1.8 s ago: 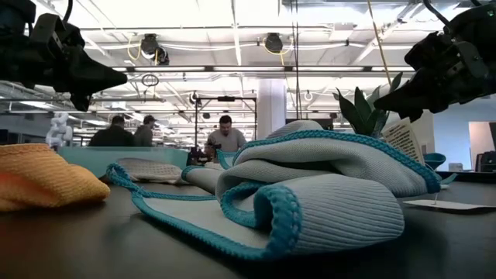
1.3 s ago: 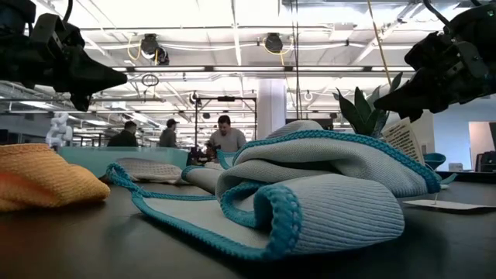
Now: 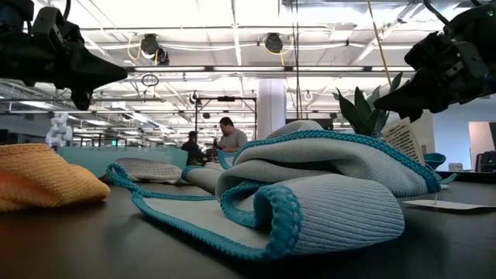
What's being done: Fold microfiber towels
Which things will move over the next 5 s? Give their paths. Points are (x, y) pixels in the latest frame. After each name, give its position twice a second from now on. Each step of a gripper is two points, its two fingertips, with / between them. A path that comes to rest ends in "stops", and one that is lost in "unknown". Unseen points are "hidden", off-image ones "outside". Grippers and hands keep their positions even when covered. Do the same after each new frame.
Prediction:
robot's left gripper: (129, 75)/(128, 73) (130, 67)/(129, 65) (131, 60)/(131, 58) (131, 56)/(131, 54) (131, 12)/(131, 9) (153, 0)/outside (154, 3)/(154, 2) (152, 8)/(154, 4) (153, 37)/(159, 26) (113, 101)/(120, 97) (100, 136)/(112, 137)
robot's right gripper: (380, 118)/(380, 118) (373, 95)/(373, 95) (378, 23)/(378, 23) (380, 2)/(376, 8) outside (327, 53)/(331, 60) (320, 54)/(324, 59) (322, 49)/(324, 55) stops

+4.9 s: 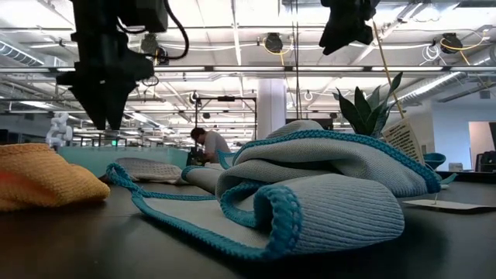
robot's left gripper: (102, 131)/(115, 131) (104, 143)/(114, 145) (114, 144)/(128, 145) (102, 150)/(116, 152) (96, 168)/(112, 169) (92, 166)/(105, 169) (81, 173)/(92, 177) (82, 174)/(88, 179) (70, 182)/(70, 189) (77, 172)/(76, 180) (82, 183)/(81, 190)
robot's right gripper: (321, 47)/(325, 54) (321, 46)/(325, 53) (322, 46)/(324, 52) (323, 45)/(324, 52) (322, 43)/(323, 50) (320, 40)/(321, 47) (320, 18)/(322, 27) stops

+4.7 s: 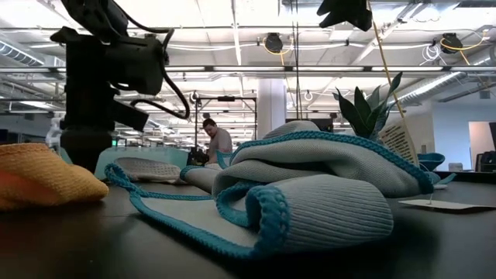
grey waffle-weave towel: (144, 171) (144, 171) (149, 170) (172, 138) (163, 108) (159, 85) (169, 89) (155, 89) (158, 90) (161, 91) (166, 91)
robot's left gripper: (87, 176)/(86, 184) (80, 186)/(79, 190) (99, 162)/(99, 162) (146, 73)/(146, 73) outside outside outside outside outside outside outside
robot's right gripper: (318, 16)/(320, 26) (318, 16)/(320, 26) (319, 21)/(319, 22) (319, 22)/(319, 22) (312, 16)/(312, 16) outside/(276, 5) (255, 54)/(260, 67) (240, 100)/(240, 96) (222, 108)/(222, 101) (221, 100)/(221, 93) (218, 109)/(218, 101)

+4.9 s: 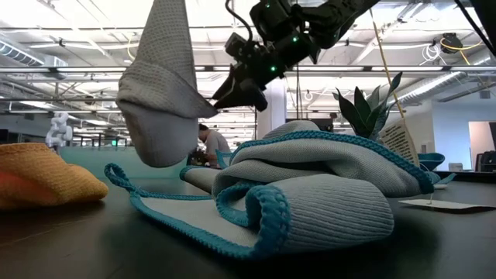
grey towel with teal trim: (285, 191) (285, 191) (285, 191) (285, 191) (285, 191) (285, 191) (304, 195) (349, 198) (372, 194) stops
teal towel: (395, 173) (395, 173) (395, 173) (431, 173) (460, 173) (460, 173) (460, 173) hidden hidden hidden hidden
robot's right gripper: (216, 107)/(216, 99) (257, 98)/(258, 97) (305, 133)/(305, 133) (358, 185)/(358, 185) (372, 131)/(372, 131) (289, 118)/(289, 118) (257, 184)/(257, 184) (358, 210)/(358, 210) (281, 86)/(281, 87) (253, 88)/(256, 91) (237, 117)/(236, 111)

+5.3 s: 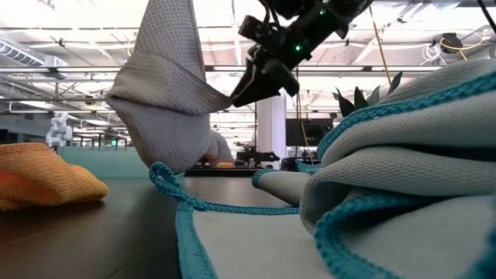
grey waffle-weave towel: (169, 93) (171, 93) (171, 93) (169, 91) (255, 72) (319, 57) (254, 76) (247, 88) (261, 112) (266, 127) (267, 139)
robot's left gripper: outside outside outside outside outside outside outside (177, 7)/(177, 7) (186, 30)/(186, 30) (165, 59)/(165, 59) (137, 63)/(137, 63)
robot's right gripper: (235, 106)/(234, 100) (231, 100)/(227, 95) (234, 105)/(231, 100) (236, 102)/(236, 102) outside outside outside (308, 11)/(308, 11) (334, 42)/(334, 42) (368, 60)/(368, 60) (381, 80)/(381, 80)

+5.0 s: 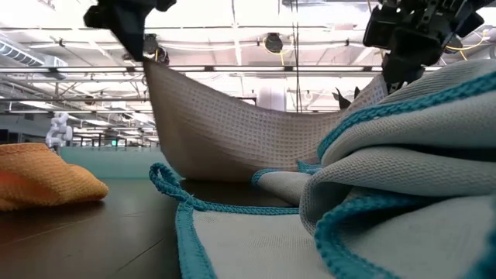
grey waffle-weave towel: (267, 139) (267, 139) (271, 141) (268, 145) (261, 156) (253, 170) (248, 177) stops
robot's left gripper: (137, 63)/(137, 63) (130, 52)/(130, 52) (124, 59)/(124, 59) (106, 38)/(108, 35) (129, 60)/(136, 54) (175, 114)/(179, 113) (176, 152)/(179, 154) (173, 173)/(176, 177) (171, 147)/(173, 149) (143, 75)/(148, 75) (134, 74)/(138, 74)
robot's right gripper: (381, 80)/(381, 80) (405, 62)/(405, 62) (426, 80)/(426, 81) (479, 81)/(476, 88) (452, 92)/(445, 118) (358, 119)/(359, 126) (354, 132)/(354, 132) (342, 100)/(342, 100) (366, 97)/(366, 97) (461, 70)/(460, 71) outside

